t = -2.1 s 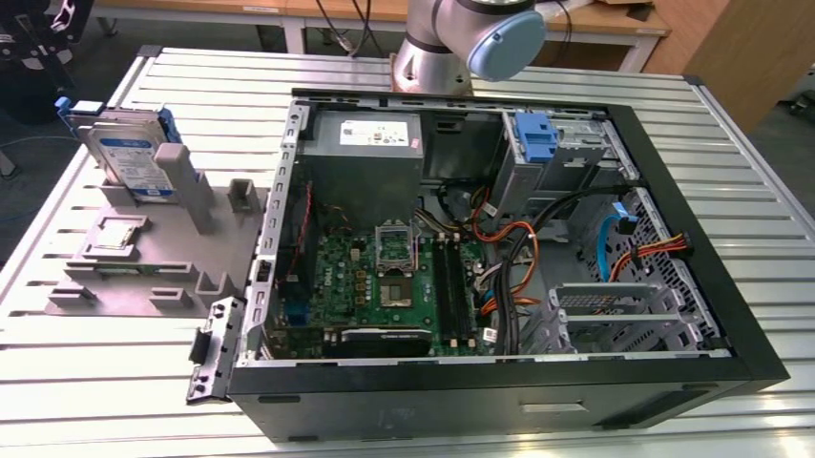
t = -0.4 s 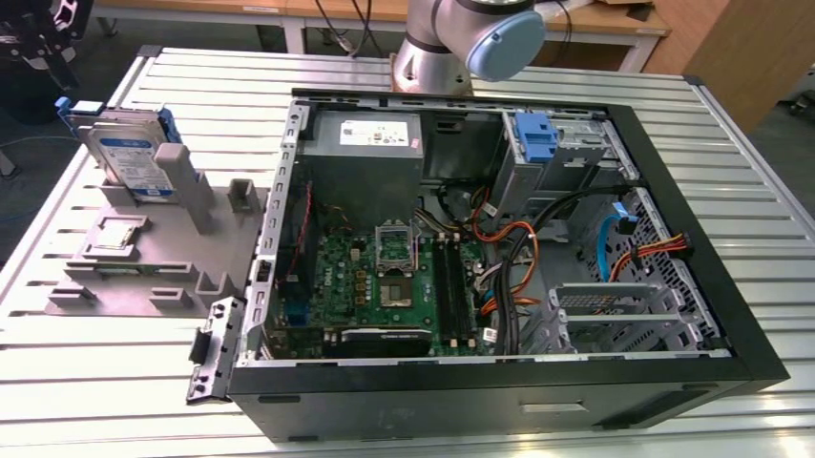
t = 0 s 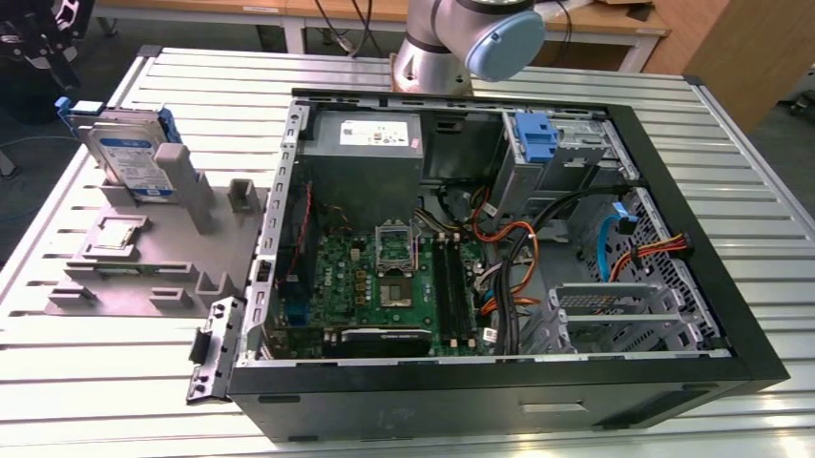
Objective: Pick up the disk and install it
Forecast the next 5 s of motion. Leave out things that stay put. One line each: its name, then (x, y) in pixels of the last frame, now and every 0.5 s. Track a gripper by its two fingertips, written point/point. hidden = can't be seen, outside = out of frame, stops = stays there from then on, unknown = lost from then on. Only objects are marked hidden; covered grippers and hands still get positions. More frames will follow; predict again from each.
gripper: (71, 85)/(70, 85) (71, 87)/(71, 87) (74, 91)/(74, 91) (76, 95)/(76, 96) (78, 98)/(77, 99) (85, 96)/(72, 105) (92, 94)/(67, 114) (94, 97)/(66, 120) stops

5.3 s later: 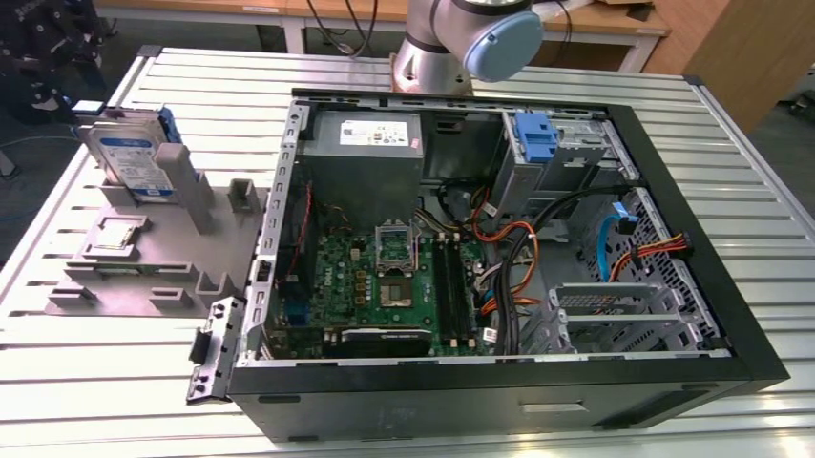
gripper: (99, 93)/(69, 124) (100, 94)/(70, 125) (100, 97)/(71, 128) (101, 100)/(74, 132) (100, 102)/(75, 134) (99, 104)/(75, 135) (102, 106)/(78, 137) (103, 108)/(80, 139) (103, 110)/(82, 138) (104, 112)/(84, 139) (105, 120)/(89, 143)

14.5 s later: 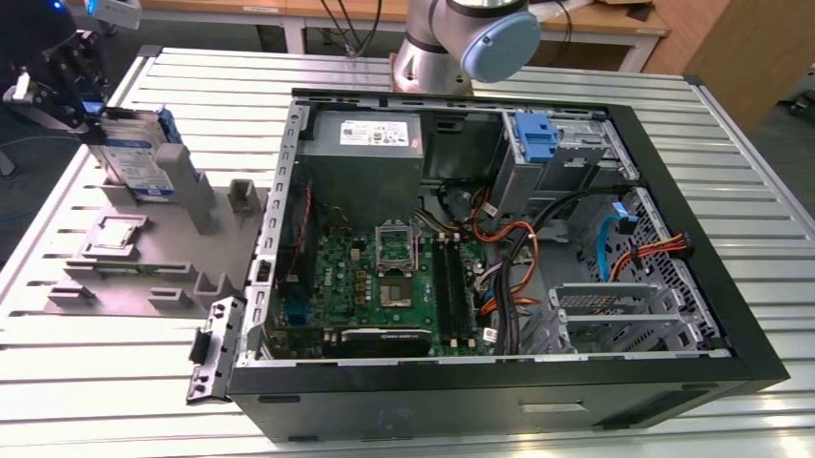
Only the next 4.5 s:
hard disk in blue caddy: (130, 154) (129, 152) (129, 150) (128, 148) (127, 145) (126, 143) (125, 141) (123, 138) stops
gripper: (106, 129)/(96, 144) (106, 128)/(95, 143) (103, 125)/(93, 140) (102, 122)/(91, 137) (100, 120)/(90, 135) (98, 117)/(88, 131) (96, 114)/(86, 129) (95, 111)/(84, 126) (93, 108)/(82, 123) (91, 105)/(80, 120)

